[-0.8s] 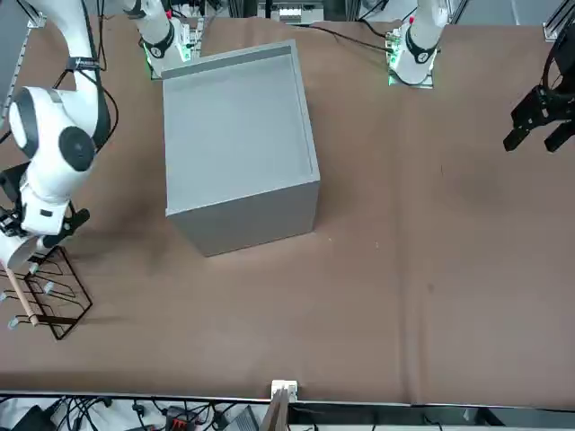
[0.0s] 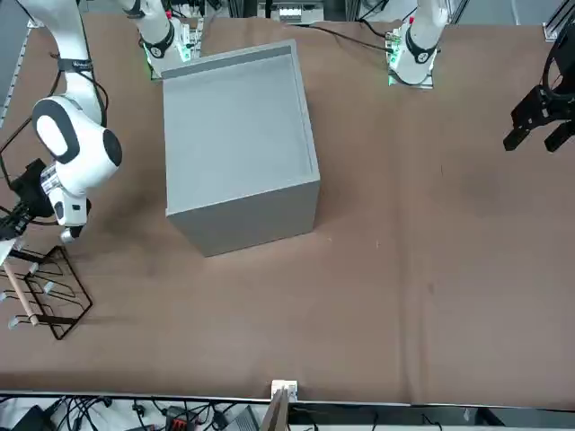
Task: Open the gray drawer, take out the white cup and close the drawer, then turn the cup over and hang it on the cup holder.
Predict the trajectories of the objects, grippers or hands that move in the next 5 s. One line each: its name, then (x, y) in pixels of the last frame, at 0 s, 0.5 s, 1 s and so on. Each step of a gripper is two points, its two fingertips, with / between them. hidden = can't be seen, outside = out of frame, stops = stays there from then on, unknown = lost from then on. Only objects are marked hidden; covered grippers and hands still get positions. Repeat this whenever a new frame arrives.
white cup: (1, 246) (4, 251) (15, 246) (16, 250) (17, 254) (21, 258) (25, 262) (24, 264) (23, 265) (23, 266) (41, 268)
left gripper: (1, 232)/(7, 239) (1, 233)/(5, 242) (9, 228)/(24, 240) (11, 233)/(26, 244) (13, 237)/(29, 248) (17, 243)/(34, 253) (23, 248)/(39, 257) (23, 250)/(39, 259) (23, 252)/(39, 261) (23, 252)/(39, 261) (31, 243)/(40, 266)

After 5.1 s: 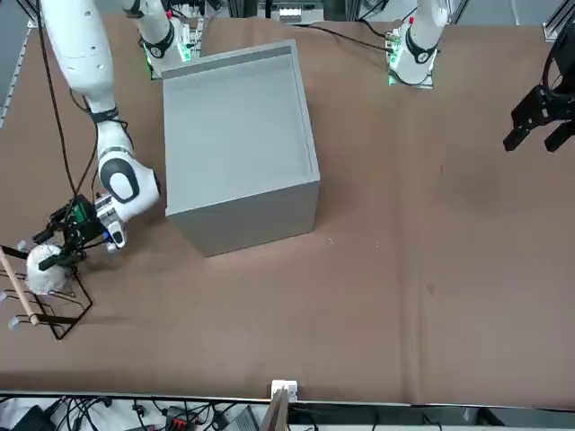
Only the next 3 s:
left gripper: (34, 240)/(40, 268) (26, 235)/(30, 268) (16, 221)/(24, 247) (7, 207)/(19, 226) (4, 174)/(22, 186) (16, 155)/(58, 150) (26, 136)/(65, 133)

